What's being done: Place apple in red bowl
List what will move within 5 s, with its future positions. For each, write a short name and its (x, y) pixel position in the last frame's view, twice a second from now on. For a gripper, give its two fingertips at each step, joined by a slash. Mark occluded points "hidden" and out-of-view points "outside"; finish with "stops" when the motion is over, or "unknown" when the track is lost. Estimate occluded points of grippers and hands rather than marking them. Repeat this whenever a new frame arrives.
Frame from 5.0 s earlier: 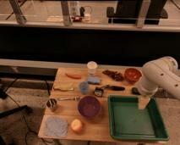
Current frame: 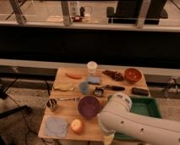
purple bowl: (89, 107) (90, 106) (91, 106) (92, 105) (92, 105) (93, 104) (94, 104) (95, 103) (95, 103) stops
robot gripper: (107, 143)/(103, 120) (104, 143)/(101, 120) (101, 143)/(98, 119) (99, 143)/(96, 119) (96, 143)/(94, 119) (94, 143)/(91, 119) (91, 143)/(89, 118) (89, 143)/(87, 118) (86, 142)/(84, 118) (83, 142)/(82, 118) (81, 142)/(80, 118)

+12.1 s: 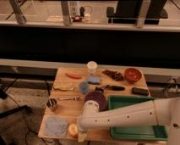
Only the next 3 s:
apple: (74, 130) (72, 133) stops
robot gripper: (80, 142)/(80, 118) (81, 141)/(80, 118) (81, 141)/(80, 118) (81, 141)/(80, 118) (80, 142)/(79, 118) (77, 143)/(75, 117) (75, 143)/(72, 116)

